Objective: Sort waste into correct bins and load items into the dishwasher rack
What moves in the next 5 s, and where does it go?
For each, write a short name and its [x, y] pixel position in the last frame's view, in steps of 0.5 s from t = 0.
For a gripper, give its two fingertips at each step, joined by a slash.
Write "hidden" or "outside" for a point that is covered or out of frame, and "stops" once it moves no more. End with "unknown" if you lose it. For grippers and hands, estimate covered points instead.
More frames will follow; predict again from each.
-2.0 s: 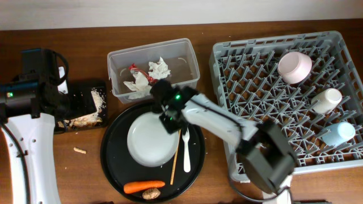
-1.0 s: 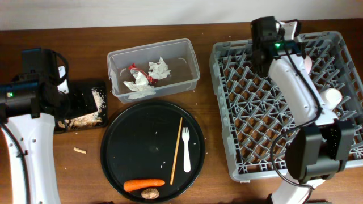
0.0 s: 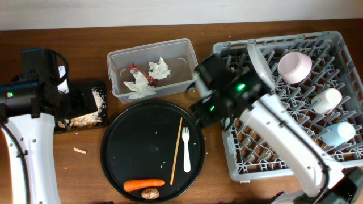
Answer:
orange carrot: [143, 184] [143, 184] [146, 182] [148, 180] [146, 161] [131, 138] [85, 118] hidden hidden [64, 113] [64, 113]
brown food lump: [150, 194] [150, 194] [152, 191] [155, 188] [151, 176] [145, 179] [145, 180] [145, 180] [145, 180] hidden [145, 181]
white plastic fork: [187, 150] [187, 150] [187, 147] [187, 144] [195, 137] stops
wooden chopstick: [176, 151] [176, 151] [177, 148] [177, 146] [185, 136] stops
round black tray: [153, 151] [153, 151] [153, 150] [153, 148] [163, 132] [167, 129] stops
clear plastic bin: [154, 70] [154, 70] [154, 70] [154, 70] [154, 59] [154, 56] stops
robot's left gripper: [57, 115]/[92, 103] [81, 123]/[112, 111] [137, 181]/[164, 168] [146, 191]/[166, 171] [146, 163]/[152, 157] [134, 146]/[139, 142] [70, 116]/[74, 111] [60, 119]/[66, 106] [96, 148]/[115, 130] [133, 189]/[161, 193] [135, 182]/[162, 183]
robot's right gripper: [197, 118]/[218, 108] [188, 138]/[211, 127] [234, 117]/[261, 116] [234, 119]/[262, 118] [235, 120]/[262, 118] [235, 120]/[262, 119] [235, 121]/[262, 119] [235, 122]/[263, 121] stops

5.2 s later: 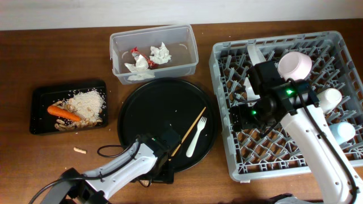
brown food lump: [145, 181] [150, 185] hidden hidden [67, 100] stops
white plastic fork: [196, 137] [196, 137] [196, 137] [196, 137] [196, 137] [196, 137] [197, 138] [220, 128] [242, 117] [240, 124] [235, 130]
round black tray: [167, 125] [167, 125] [167, 125] [167, 125] [167, 125] [167, 125] [168, 126] [164, 127] [160, 127] stops
robot's left gripper: [137, 178]/[164, 179] [147, 183]/[153, 183] [115, 119]/[119, 116] [53, 113]/[63, 94] [77, 151]/[98, 128] stops
robot's right gripper: [234, 124]/[261, 121] [234, 125]/[261, 122] [234, 125]/[261, 122] [234, 125]/[261, 122] [193, 130]/[218, 123] [183, 132]/[208, 137] [191, 139]/[209, 143] [197, 134]/[198, 134] [225, 108]/[225, 108] [231, 124]/[246, 122] [172, 136]/[186, 135]

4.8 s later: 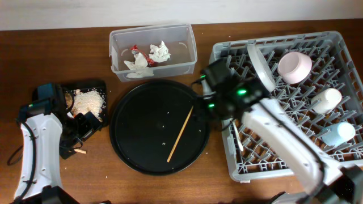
wooden chopstick: [181, 133] [184, 134] [205, 128] [227, 121] [232, 126] stops
robot's left gripper: [75, 150]/[98, 129] [75, 150]/[98, 129] [75, 150]/[98, 129] [75, 150]/[98, 129] [103, 133]/[131, 125] [92, 144]/[125, 141] [91, 147]/[124, 143] [91, 147]/[124, 143] [91, 147]/[124, 143] [82, 132]/[113, 125] [86, 132]/[116, 127]
robot's right gripper: [193, 114]/[208, 113] [180, 139]/[184, 139] [206, 118]/[207, 118] [240, 127]/[247, 126] [261, 105]/[289, 111] [274, 137]/[307, 140] [259, 134]/[293, 125] [245, 127]/[274, 120] stops

